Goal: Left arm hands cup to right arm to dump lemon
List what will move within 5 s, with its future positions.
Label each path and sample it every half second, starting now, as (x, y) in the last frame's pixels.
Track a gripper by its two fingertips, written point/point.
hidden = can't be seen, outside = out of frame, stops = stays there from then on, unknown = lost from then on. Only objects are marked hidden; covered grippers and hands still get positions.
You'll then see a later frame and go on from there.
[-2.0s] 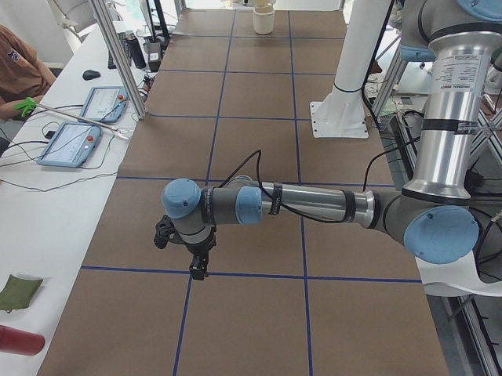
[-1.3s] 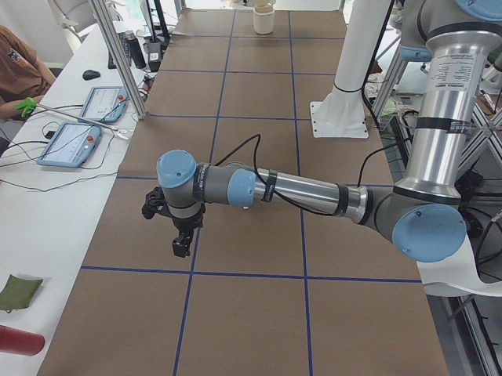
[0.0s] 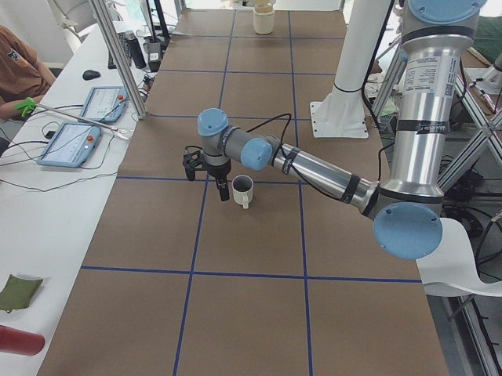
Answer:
white cup with handle: (242, 191) (242, 191) (242, 191) (242, 191) (242, 191) (244, 189) (245, 187) (242, 179) (229, 161) (216, 143) (206, 127)
robot's left gripper: (227, 198)/(222, 178) (249, 187)/(238, 171) (253, 192)/(239, 178) (253, 197)/(239, 184) (254, 197)/(242, 185) (255, 196)/(246, 188) (252, 192)/(251, 192) (250, 183)/(249, 183) (235, 167)/(234, 166) (219, 148)/(218, 148) (207, 126)/(207, 125)
robot's right gripper: (245, 7)/(245, 2) (245, 7)/(245, 2) (244, 7)/(245, 2) (244, 7)/(245, 2) (244, 7)/(244, 1) (244, 6)/(244, 1) (243, 6)/(243, 1) (243, 6)/(243, 1) (233, 4)/outside (224, 11)/(220, 6) (216, 27)/(210, 22)

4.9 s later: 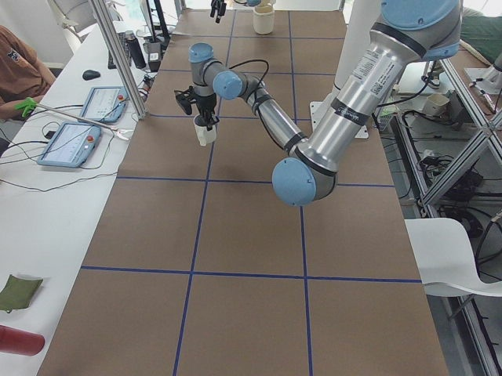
white cup with handle: (206, 130) (206, 118) (205, 108) (205, 99) (204, 91) (206, 86) (210, 85) (214, 84) (217, 81) (219, 80) (220, 79)
robot's left gripper: (209, 130)/(209, 129) (203, 118)/(203, 117) (206, 109)/(206, 108) (201, 94)/(201, 93) (203, 87)/(202, 86) (209, 85)/(209, 85) (213, 85)/(212, 85) (216, 84)/(216, 83) (219, 82)/(219, 82) (221, 81)/(221, 80) (223, 80)/(223, 80)
robot's right gripper: (217, 23)/(212, 18) (215, 41)/(207, 35) (222, 60)/(211, 53) (232, 75)/(221, 67) (232, 78)/(220, 70) (228, 81)/(217, 72) stops

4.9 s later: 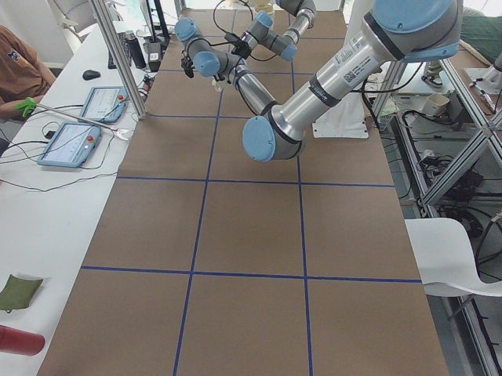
white cup with handle: (220, 79) (220, 79) (220, 79) (220, 78) (220, 74) (210, 40) (223, 29) (237, 19) (247, 11) (254, 8) (260, 4)
robot's left gripper: (223, 80)/(223, 80) (223, 80)/(223, 80) (224, 81)/(223, 79) (224, 86)/(220, 73) (220, 87)/(214, 70) (206, 92)/(201, 75) (203, 99)/(198, 83) (202, 105)/(197, 88) stops
robot's right gripper: (227, 82)/(216, 73) (228, 83)/(216, 73) (227, 83)/(216, 73) (227, 83)/(217, 75) (224, 79)/(214, 70) (215, 58)/(208, 48) (223, 33)/(219, 24) (240, 22)/(237, 16) (254, 18)/(251, 15) (266, 8)/(263, 8) (274, 4)/(272, 6)

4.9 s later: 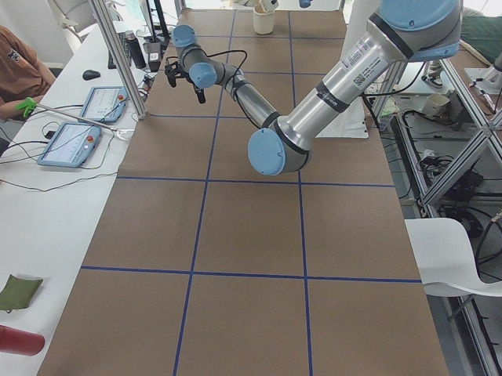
robot's left gripper: (202, 103)/(197, 87) (197, 105)/(196, 88) (192, 116)/(196, 100) (193, 120)/(198, 104) (193, 120)/(198, 104) (192, 120)/(197, 104) (192, 120)/(197, 104) (192, 120)/(197, 104) (197, 118)/(202, 103) stops
robot's right gripper: (273, 4)/(271, 6) (277, 2)/(276, 7) (277, 1)/(278, 7) outside/(275, 7) outside/(272, 7) outside/(270, 5) outside/(267, 3) outside/(268, 1) outside stops

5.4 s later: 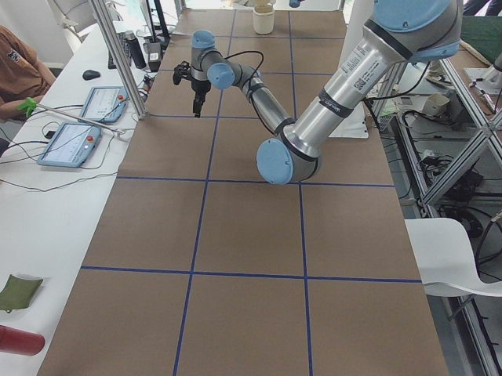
white cup with handle: hidden hidden hidden hidden hidden hidden hidden hidden (225, 1) (218, 9) (206, 23)
robot's right gripper: outside outside outside outside outside outside/(268, 1) outside outside outside (221, 8)/outside (210, 30)/(205, 18)

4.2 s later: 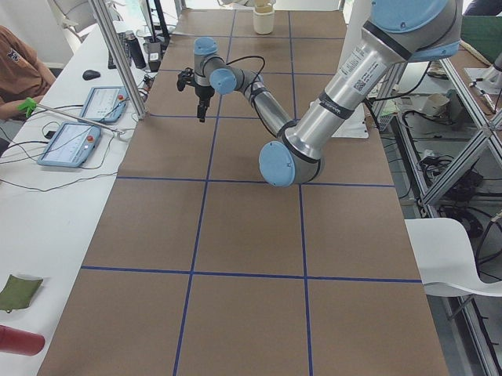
white cup with handle: (225, 1) (213, 14) (203, 27) (212, 41) (221, 55) (225, 58) stops
robot's left gripper: (202, 122)/(207, 108) (203, 120)/(207, 106) (206, 115)/(210, 100) (208, 102)/(208, 85) (210, 92)/(207, 72) (211, 86)/(207, 66) (217, 84)/(214, 64) (223, 79)/(221, 60) (225, 77)/(223, 61) (225, 77)/(224, 65) (226, 77)/(225, 68)
robot's right gripper: outside (217, 15)/(212, 5) (208, 39)/(203, 27) (215, 61)/(211, 49) (224, 72)/(220, 59) (228, 75)/(224, 62) stops

